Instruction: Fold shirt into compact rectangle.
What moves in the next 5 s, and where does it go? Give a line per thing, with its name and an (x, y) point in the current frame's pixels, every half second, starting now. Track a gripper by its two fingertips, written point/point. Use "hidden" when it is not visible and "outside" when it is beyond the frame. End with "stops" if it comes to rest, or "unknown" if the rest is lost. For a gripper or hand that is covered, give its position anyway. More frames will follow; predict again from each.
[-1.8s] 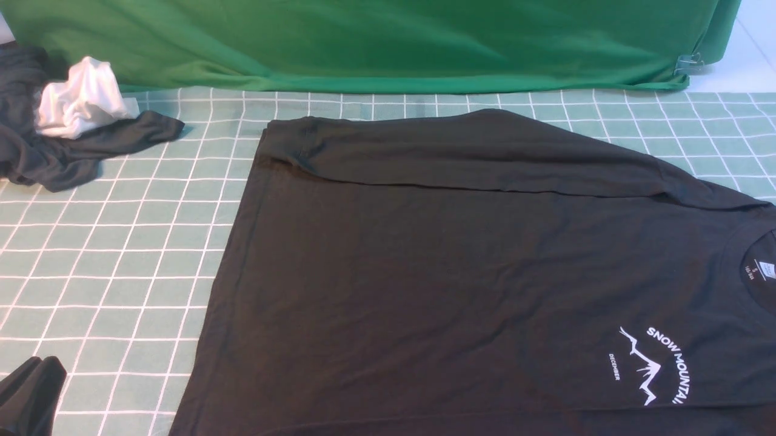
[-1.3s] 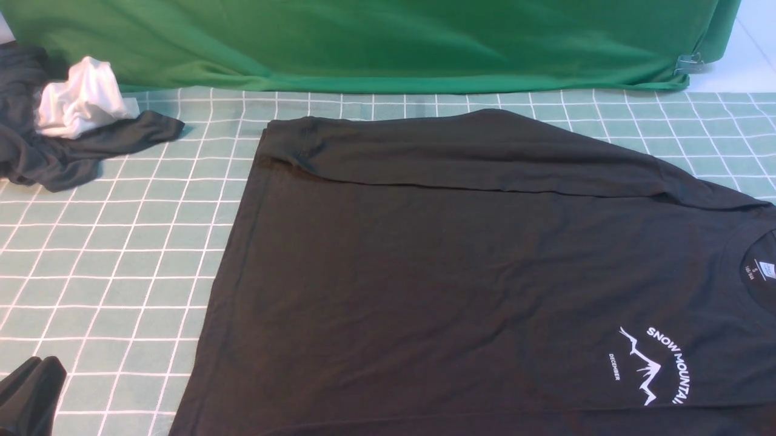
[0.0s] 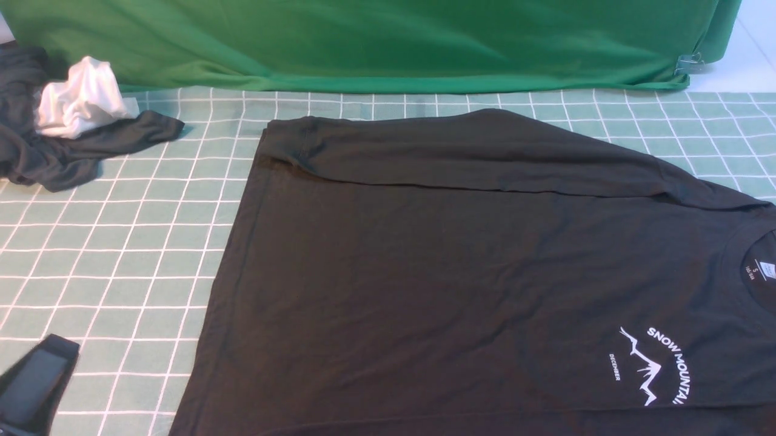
robot's left gripper: (66, 352)/(66, 350) (64, 279)/(67, 276) outside outside outside outside (220, 338)/(221, 338) (231, 228)/(233, 228) (264, 240)/(268, 239) (232, 105)/(265, 88) (291, 179)/(317, 159)

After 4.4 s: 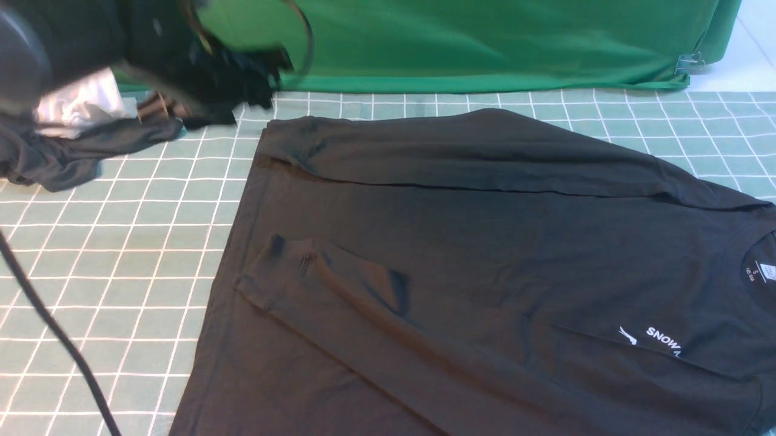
robot's left gripper: (233, 115)/(263, 103) (286, 169)/(313, 150) (291, 148)/(312, 128) (296, 154)/(313, 139) (294, 161)/(310, 145) (298, 147)/(299, 146) (274, 218)/(275, 218) (272, 278)/(281, 276) (187, 288)/(235, 289) (218, 321)/(269, 316) (155, 359)/(216, 360)

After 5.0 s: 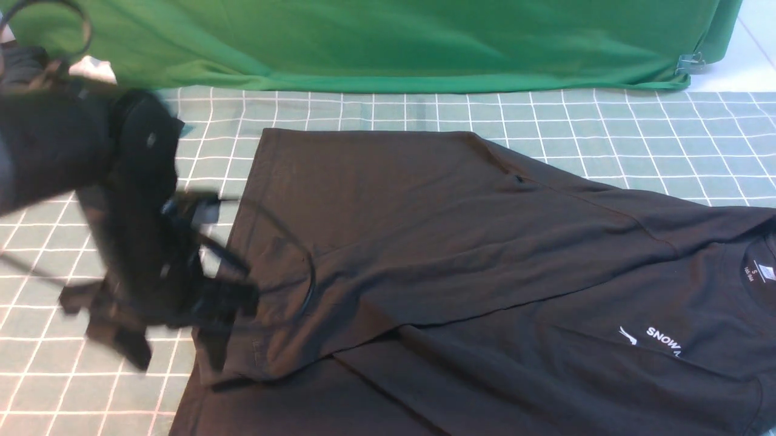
dark long-sleeved shirt: (480, 300) (480, 300) (480, 300) (480, 300) (480, 300) (480, 300) (480, 305) (478, 292) (476, 258) (479, 235) (484, 218)
robot's left gripper: (155, 359)/(216, 360) outside outside outside outside outside outside (169, 362)/(170, 362) (220, 190)/(222, 189) (261, 152)/(262, 152) (252, 142)/(253, 141)
robot's right gripper: outside outside outside (654, 415)/(681, 386) outside outside outside (697, 430)/(699, 426) (679, 262)/(682, 260) (597, 181)/(600, 180) (581, 168)/(590, 164)

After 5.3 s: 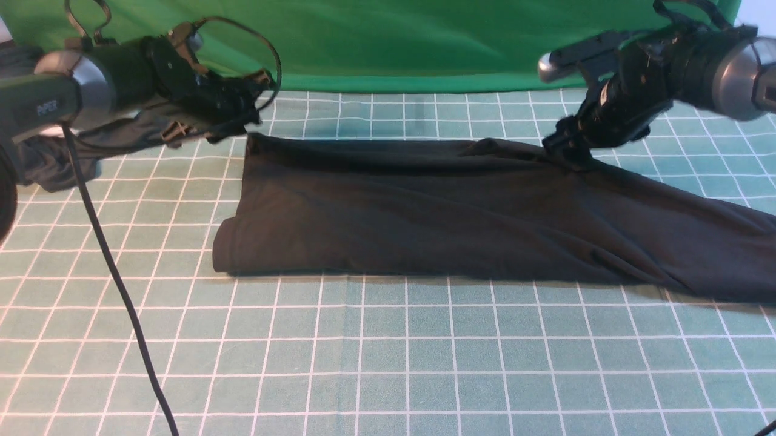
dark long-sleeved shirt: (485, 217) (485, 217) (485, 217) (485, 217) (485, 217) (487, 217) (491, 217) (491, 217) (492, 218) (490, 257) (509, 312)
robot's left gripper: (245, 125)/(257, 117) (219, 73)/(248, 60) (235, 85)/(236, 84) (232, 120)/(237, 118) (235, 120)/(244, 117) (241, 107)/(258, 101) (218, 266)/(241, 259) (208, 250)/(244, 245) (250, 267)/(271, 263) (240, 313)/(241, 313) (241, 415)/(244, 414)
robot's right gripper: (569, 150)/(600, 138) (523, 147)/(523, 146) (539, 117)/(542, 116) outside (768, 257)/outside (761, 258)/(770, 258) outside outside outside outside outside

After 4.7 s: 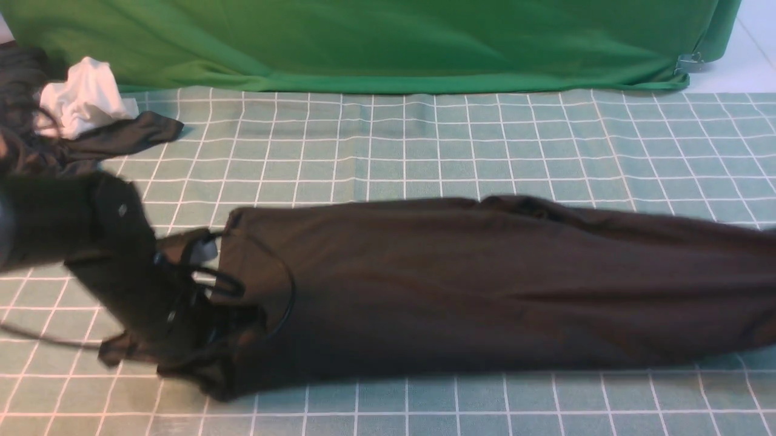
dark long-sleeved shirt: (489, 291) (526, 330) (536, 337) (532, 337) (508, 337) (503, 338) (497, 339) stops
robot's left gripper: (223, 382)/(225, 382) (253, 423)/(270, 419) (271, 296)/(312, 290) (253, 165)/(256, 165) (232, 130)/(233, 129) (226, 133)/(227, 132) (224, 135)/(225, 134) (223, 136)/(224, 136) (223, 137)/(224, 137) (222, 135)/(223, 134) (219, 118)/(220, 118)
robot's right gripper: outside outside outside (774, 170)/outside (402, 281)/(406, 280) (319, 341)/(351, 332) (440, 329)/(445, 326) (355, 303)/(357, 302) (532, 222)/(534, 220) (765, 252)/(768, 250) outside

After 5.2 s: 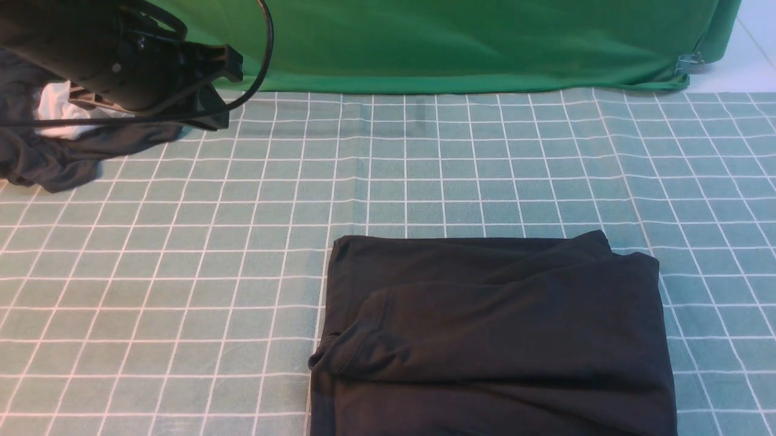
robot's left gripper: (219, 118)/(220, 118) (220, 109)/(221, 109) (223, 109)/(224, 108) (218, 123)/(220, 123) (136, 102)/(137, 102) (54, 268)/(55, 268) (65, 318)/(67, 318) (50, 342)/(52, 342) (50, 367)/(52, 367) stops

